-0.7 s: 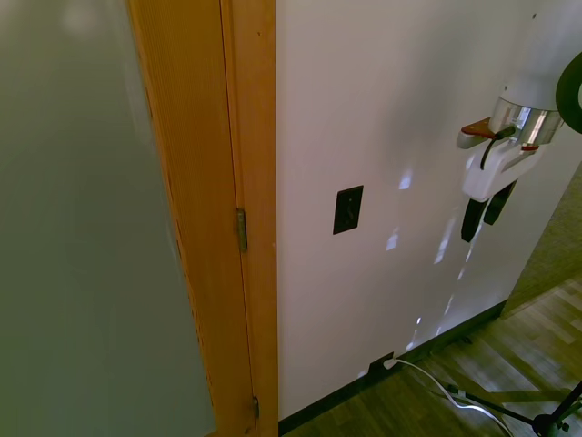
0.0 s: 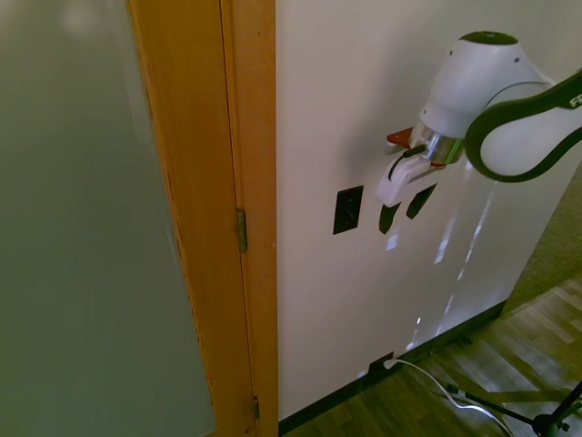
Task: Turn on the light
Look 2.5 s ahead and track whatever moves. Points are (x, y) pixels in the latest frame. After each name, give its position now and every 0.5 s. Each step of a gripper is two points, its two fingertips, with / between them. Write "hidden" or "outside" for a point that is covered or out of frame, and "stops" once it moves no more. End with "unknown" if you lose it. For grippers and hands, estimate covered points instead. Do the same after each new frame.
robot gripper: (384, 233)/(410, 218) (356, 232)/(385, 218) (352, 230)/(372, 219) (347, 228)/(360, 221) (346, 222)/(353, 218) (346, 213)/(349, 211)

